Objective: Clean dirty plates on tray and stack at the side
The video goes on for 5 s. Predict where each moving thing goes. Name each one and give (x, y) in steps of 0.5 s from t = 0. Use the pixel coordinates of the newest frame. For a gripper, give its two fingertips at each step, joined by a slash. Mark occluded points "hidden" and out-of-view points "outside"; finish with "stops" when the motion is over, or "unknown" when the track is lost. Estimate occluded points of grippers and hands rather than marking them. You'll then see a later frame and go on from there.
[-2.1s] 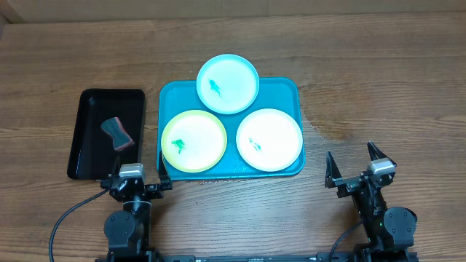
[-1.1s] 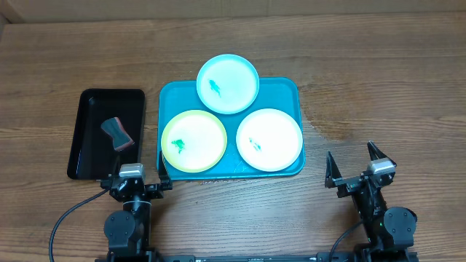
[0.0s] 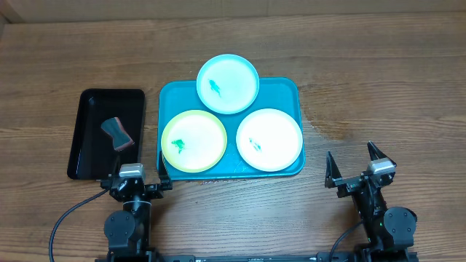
robot's left gripper: (119, 156)/(159, 153) (119, 156)/(159, 153) (126, 155)/(165, 153) (121, 143)/(162, 146) (100, 125)/(147, 120) (135, 113)/(172, 111) (111, 95)/(151, 86) (98, 101)/(133, 85) (86, 104)/(119, 87) (96, 123)/(120, 106) (107, 132)/(126, 119)

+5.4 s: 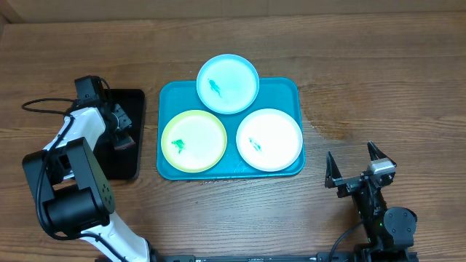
green and pink sponge: (117, 134) (119, 135) (120, 137) (120, 136) (108, 119) (108, 110) (119, 108) (164, 118) (199, 139) stops
robot's left gripper: (115, 128)/(116, 128) (109, 147)/(132, 132) (113, 149)/(136, 132) (117, 144)/(125, 139) (109, 123)/(109, 123) (106, 116)/(107, 115) (106, 121)/(106, 121) (178, 123)/(178, 123) (193, 142)/(205, 140) (173, 106)/(193, 100) (135, 92)/(170, 77)

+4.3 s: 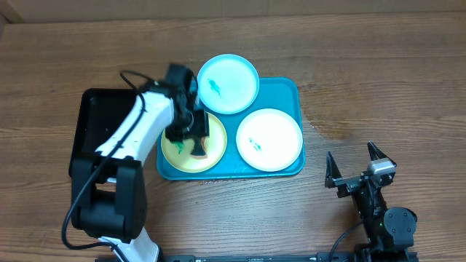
robot's left gripper: (186, 136)/(205, 132) (134, 88)/(169, 74) (136, 95)/(171, 81) (136, 96)/(171, 81) (136, 96)/(171, 82) (136, 96)/(170, 82) (136, 96)/(170, 82) (136, 96)/(170, 82) (137, 97)/(171, 81) (139, 105)/(172, 92) (165, 124)/(181, 119)
robot's right gripper: (328, 152)/(368, 142) (328, 151)/(369, 141) (322, 171)/(370, 142) (316, 127)/(359, 95) (297, 74)/(332, 66) (245, 81)/(271, 73) (233, 90)/(263, 81) (235, 97)/(259, 92) (230, 118)/(245, 114) (224, 134)/(235, 130) (228, 137)/(233, 135)

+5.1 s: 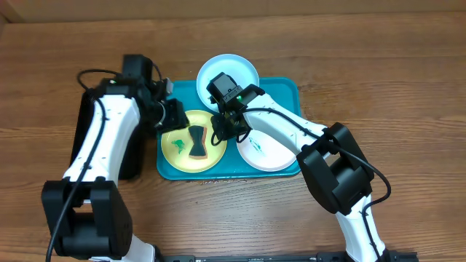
green and pink sponge: (197, 142) (197, 142) (197, 142) (187, 144) (174, 145) (184, 138) (173, 146) (182, 141) (186, 144) (170, 142) (188, 131)
robot's left gripper: (171, 129)/(189, 124) (185, 137)/(200, 134) (193, 142)/(205, 139) (184, 148)/(185, 148) (163, 137)/(163, 137) (185, 140)/(185, 140) (163, 149)/(163, 149) (172, 136)/(172, 136) (191, 145)/(191, 145) (161, 132)/(161, 132) (188, 132)/(189, 132)

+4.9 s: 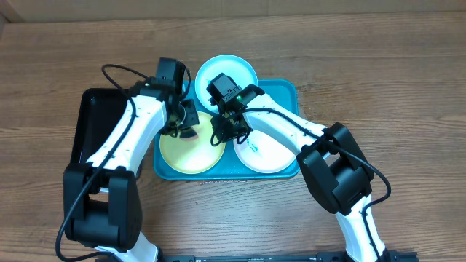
green and pink sponge: (188, 127) (188, 145) (166, 134) (118, 132) (109, 132) (117, 132) stops
yellow plate: (192, 142) (192, 142) (195, 141) (197, 134) (202, 126) (206, 113) (210, 89) (249, 80) (289, 72) (326, 69) (334, 86)
robot's left gripper: (186, 126)/(186, 126) (182, 144)/(182, 144) (159, 131)/(159, 131) (103, 123)/(103, 123) (96, 131)/(96, 131) (114, 132)/(118, 128) (88, 116)/(115, 92) (77, 106)/(106, 82) (77, 108)/(105, 84) stops
robot's right gripper: (229, 138)/(233, 137) (229, 138)/(233, 137) (232, 137)/(233, 137) (229, 125)/(229, 125) (233, 111)/(233, 111) (238, 103)/(238, 103) (228, 87)/(229, 87) (211, 84)/(211, 83) (273, 76)/(273, 76) (369, 80)/(369, 80) (361, 91)/(393, 104)

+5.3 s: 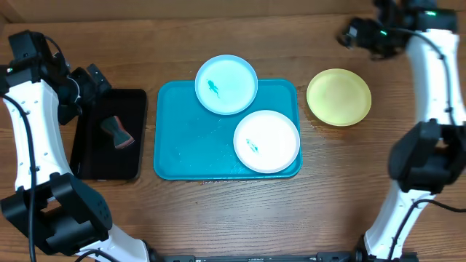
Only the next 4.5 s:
green and pink sponge: (117, 132) (117, 132) (117, 132) (117, 132) (117, 132) (117, 132) (119, 135) (147, 129) (175, 123) (202, 117)
light blue plate: (226, 84) (227, 84) (227, 84) (211, 104) (200, 120) stops
robot's left gripper: (80, 110)/(108, 86) (86, 109)/(116, 85) (86, 109)/(116, 85) (87, 109)/(116, 86) (95, 118)/(122, 97) (110, 135)/(129, 121) (118, 133)/(118, 132) (114, 104)/(114, 104) (181, 95)/(182, 95) (203, 112)/(204, 112)
robot's right gripper: (326, 36)/(357, 38) (244, 74)/(267, 63) (257, 77)/(258, 77) (242, 96)/(242, 96) (236, 114)/(236, 114) stops

